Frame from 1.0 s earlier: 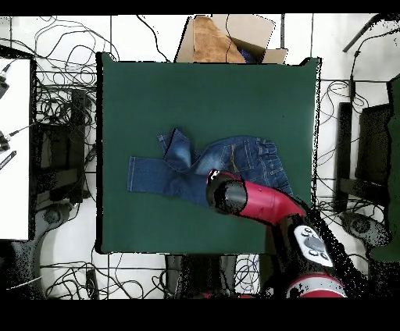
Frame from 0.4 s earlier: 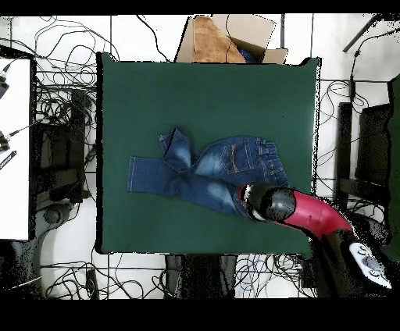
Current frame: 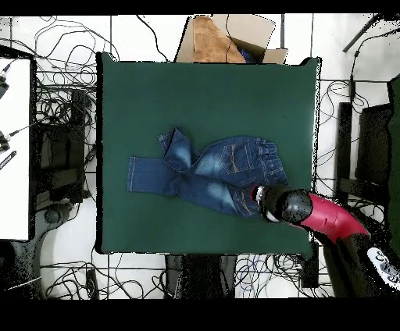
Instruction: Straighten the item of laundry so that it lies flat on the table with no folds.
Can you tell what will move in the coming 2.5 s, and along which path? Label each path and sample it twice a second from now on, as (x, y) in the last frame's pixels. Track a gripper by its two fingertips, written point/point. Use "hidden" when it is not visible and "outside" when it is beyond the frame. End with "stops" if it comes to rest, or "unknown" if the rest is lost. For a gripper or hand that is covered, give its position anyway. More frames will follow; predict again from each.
gripper: (256, 193)/(266, 196) (257, 188)/(267, 190) (263, 187)/(273, 189) (272, 187)/(283, 188) (275, 187)/(286, 188) (275, 189)/(286, 188)

